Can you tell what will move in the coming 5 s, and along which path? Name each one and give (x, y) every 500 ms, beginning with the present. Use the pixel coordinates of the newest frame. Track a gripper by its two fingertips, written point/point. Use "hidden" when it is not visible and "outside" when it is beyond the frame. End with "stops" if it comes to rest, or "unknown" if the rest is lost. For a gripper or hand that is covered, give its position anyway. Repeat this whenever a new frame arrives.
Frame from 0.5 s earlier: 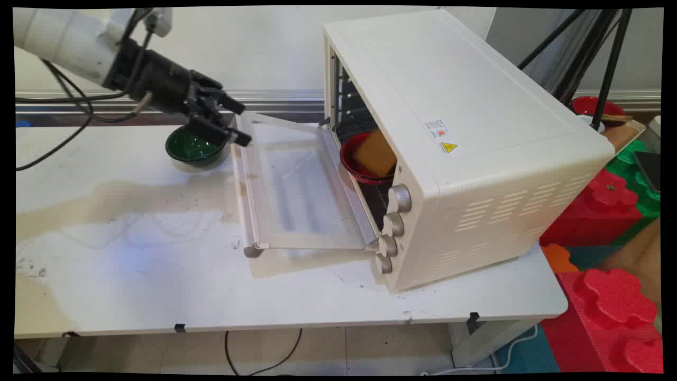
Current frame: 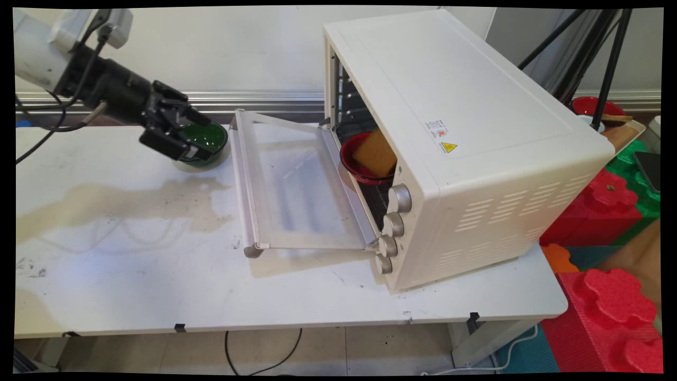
glass oven door with handle: (296, 183) (296, 183) (296, 183) (296, 183) (296, 183) (296, 183) (298, 182) (301, 180) (304, 169) (322, 155) (347, 142)
black robot gripper: (208, 156)/(208, 122) (198, 171)/(198, 136) (188, 186)/(188, 151) (184, 200)/(184, 166) (207, 211)/(206, 179) (227, 210)/(227, 199) (237, 203)/(237, 197) (244, 195)/(244, 190) (263, 178)/(263, 172) (278, 149)/(278, 144) (289, 128)/(290, 122)

